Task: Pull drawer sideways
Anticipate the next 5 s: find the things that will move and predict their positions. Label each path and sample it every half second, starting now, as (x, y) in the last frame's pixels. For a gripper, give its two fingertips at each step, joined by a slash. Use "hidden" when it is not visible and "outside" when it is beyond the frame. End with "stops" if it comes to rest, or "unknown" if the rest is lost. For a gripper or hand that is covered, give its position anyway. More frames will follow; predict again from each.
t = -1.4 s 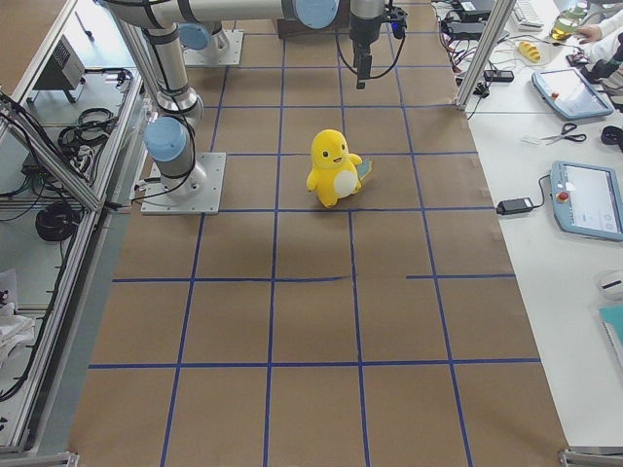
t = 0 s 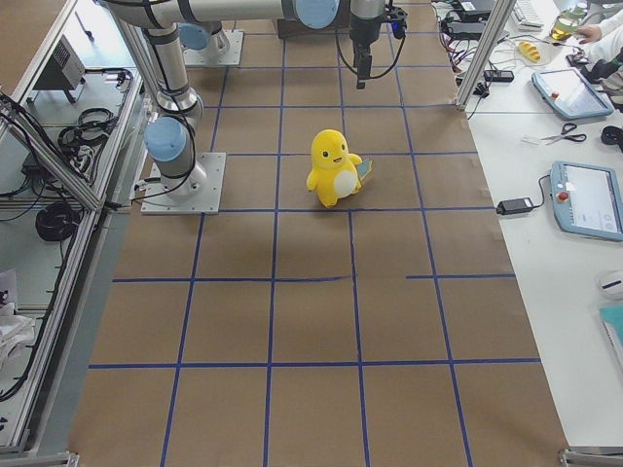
left gripper: outside outside (313, 16)/(325, 16) (312, 22)/(323, 22) (311, 28)/(322, 28) (311, 28)/(321, 28) stops

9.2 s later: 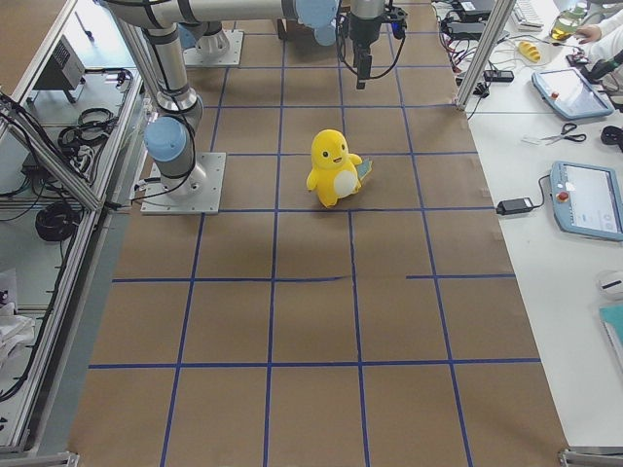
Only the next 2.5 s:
left gripper: (310, 29)/(321, 29) (310, 20)/(321, 20) (310, 10)/(321, 10) (310, 3)/(321, 3) outside outside

